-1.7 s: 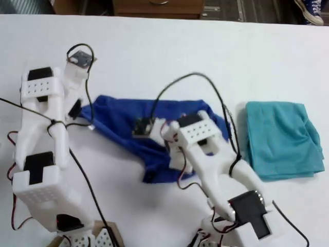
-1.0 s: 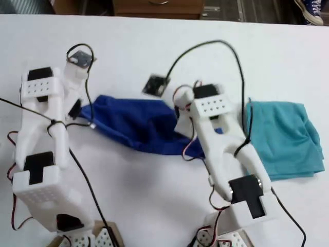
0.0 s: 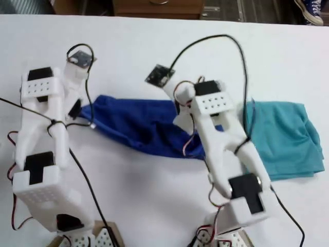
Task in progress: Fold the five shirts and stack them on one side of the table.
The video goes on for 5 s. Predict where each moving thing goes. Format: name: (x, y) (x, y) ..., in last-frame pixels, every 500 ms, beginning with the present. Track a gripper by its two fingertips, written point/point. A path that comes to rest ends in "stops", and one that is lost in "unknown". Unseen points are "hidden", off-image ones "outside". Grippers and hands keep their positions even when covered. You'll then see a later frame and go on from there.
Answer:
dark blue printed T-shirt: (160, 126) (162, 127) (162, 128) (162, 130) (162, 132) (162, 132) (162, 132) (162, 131) stops
right gripper: (184, 119)/(188, 117) (176, 132)/(179, 130) (171, 144)/(174, 142) (168, 155)/(171, 153) (170, 164)/(173, 162) (175, 170)/(179, 165) (174, 170)/(180, 163) (171, 160)/(180, 150) (170, 151)/(180, 140) (174, 134)/(185, 122) (171, 132)/(182, 120)

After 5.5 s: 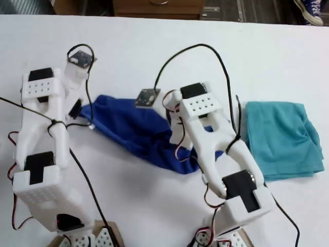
dark blue printed T-shirt: (161, 130) (161, 130) (161, 130) (160, 124) (161, 116) (168, 109) (177, 105) (178, 101) (175, 103) (173, 109) (172, 118)
left gripper: (80, 114)/(78, 113) (80, 114)/(78, 113) (80, 114)/(78, 113) (78, 111)/(76, 110) (68, 98)/(65, 96) (59, 103)/(55, 100) (36, 103)/(32, 101) (15, 95)/(10, 92) (7, 95)/(1, 92) (7, 105)/(1, 102) (6, 108)/(1, 106)
right gripper: (172, 136)/(180, 127) (171, 134)/(177, 128) (170, 133)/(173, 130) (177, 115)/(181, 113) (193, 92)/(197, 89) (207, 69)/(214, 65) (236, 54)/(246, 47) (258, 31)/(272, 22) (267, 26)/(282, 14) (269, 37)/(284, 23) (265, 43)/(279, 26)

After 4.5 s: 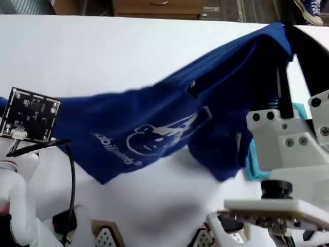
dark blue printed T-shirt: (173, 109) (172, 118) (176, 119) (177, 120) (172, 124) (167, 128) (150, 116) (147, 108) (149, 115) (151, 123) (151, 126)
left gripper: (7, 105)/(1, 102) (6, 108)/(1, 106) (15, 98)/(9, 96) (19, 88)/(14, 86) (17, 86)/(11, 84) (15, 83)/(9, 81) (34, 61)/(30, 59) (51, 61)/(47, 60) (60, 78)/(56, 77) (69, 99)/(65, 98) (72, 105)/(69, 104)
right gripper: (269, 37)/(284, 23) (265, 43)/(279, 26) (257, 38)/(270, 23) (251, 34)/(264, 20) (248, 35)/(261, 23) (245, 36)/(258, 25) (211, 16)/(220, 9) (197, 23)/(203, 19) (200, 45)/(204, 42) (210, 61)/(214, 58) (207, 74)/(211, 71)

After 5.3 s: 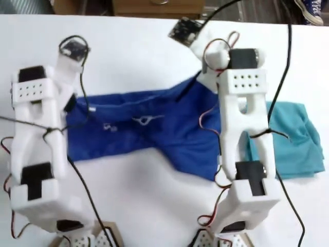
left gripper: (75, 107)/(71, 105) (73, 118)/(70, 116) (75, 127)/(71, 125) (76, 135)/(72, 134) (78, 146)/(70, 141) (77, 156)/(63, 139) (84, 149)/(69, 134) (90, 143)/(75, 130) (97, 136)/(80, 125) (94, 125)/(76, 113) (93, 134)/(75, 121)
right gripper: (203, 73)/(207, 69) (203, 90)/(207, 86) (202, 106)/(206, 103) (202, 122)/(206, 119) (202, 135)/(206, 132) (202, 127)/(212, 120) (202, 123)/(212, 116) (201, 119)/(212, 111) (201, 115)/(212, 107) (206, 106)/(217, 97) (205, 119)/(217, 111)

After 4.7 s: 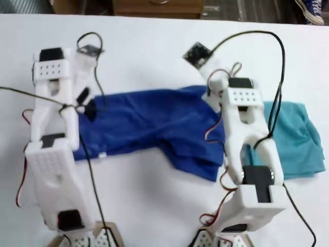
left gripper: (93, 121)/(75, 108) (93, 143)/(76, 129) (93, 152)/(75, 139) (92, 153)/(74, 140) (88, 151)/(70, 139) (79, 137)/(61, 125) (96, 123)/(79, 113) (100, 124)/(85, 116) (101, 122)/(88, 114) (98, 117)/(89, 113) (96, 112)/(90, 110)
right gripper: (208, 102)/(219, 94) (204, 131)/(215, 122) (202, 145)/(213, 136) (201, 150)/(212, 142) (199, 155)/(210, 146) (195, 157)/(206, 147) (188, 159)/(199, 149) (173, 162)/(181, 151) (171, 167)/(179, 155) (173, 166)/(182, 155) (174, 169)/(182, 158)

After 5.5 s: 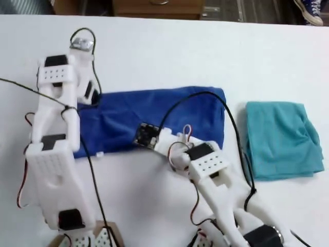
right gripper: (175, 165)/(184, 154) (175, 163)/(184, 152) (172, 164)/(179, 156) (169, 166)/(174, 160) (174, 164)/(178, 159) (177, 158)/(181, 154) (172, 156)/(176, 152) (170, 162)/(174, 157) (173, 167)/(178, 162) (178, 165)/(182, 162) (177, 164)/(181, 161)

